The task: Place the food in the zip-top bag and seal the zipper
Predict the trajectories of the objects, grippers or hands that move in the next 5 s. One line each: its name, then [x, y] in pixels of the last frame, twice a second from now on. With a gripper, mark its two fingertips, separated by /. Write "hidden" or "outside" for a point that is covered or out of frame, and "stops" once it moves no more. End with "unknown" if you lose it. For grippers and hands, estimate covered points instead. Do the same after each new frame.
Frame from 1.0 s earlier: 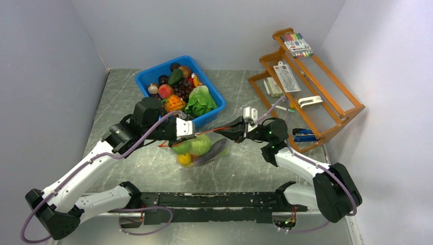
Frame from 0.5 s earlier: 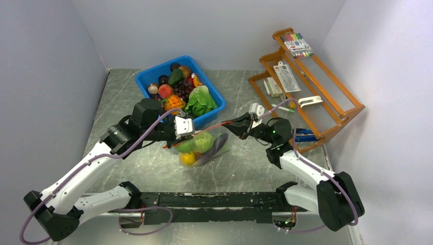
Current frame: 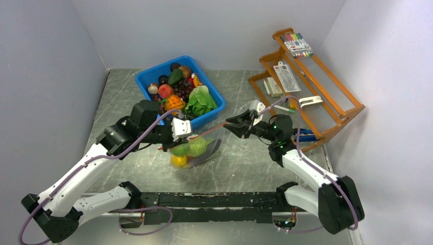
clear zip-top bag of food: [194, 148] [194, 150] [193, 148] [197, 142] [202, 141] [213, 145] [219, 154] [224, 152] [230, 149] stops
robot's left gripper: [188, 139]/[188, 141] [193, 134]/[193, 136] [193, 134]/[193, 136] [187, 135]/[187, 137] [184, 135]/[185, 138] [186, 135]/[187, 137] [186, 123]/[192, 143] [174, 116]/[186, 139] [172, 118]/[185, 139] [164, 114]/[183, 127] [149, 102]/[172, 106]
robot's right gripper: [223, 124]/[225, 120] [209, 133]/[211, 121] [196, 135]/[196, 134] [212, 128]/[212, 128] [214, 126]/[214, 126] [222, 131]/[222, 131] [226, 144]/[226, 143] [228, 140]/[229, 140] [246, 137]/[246, 137] [241, 123]/[258, 121] [247, 102]/[267, 101]

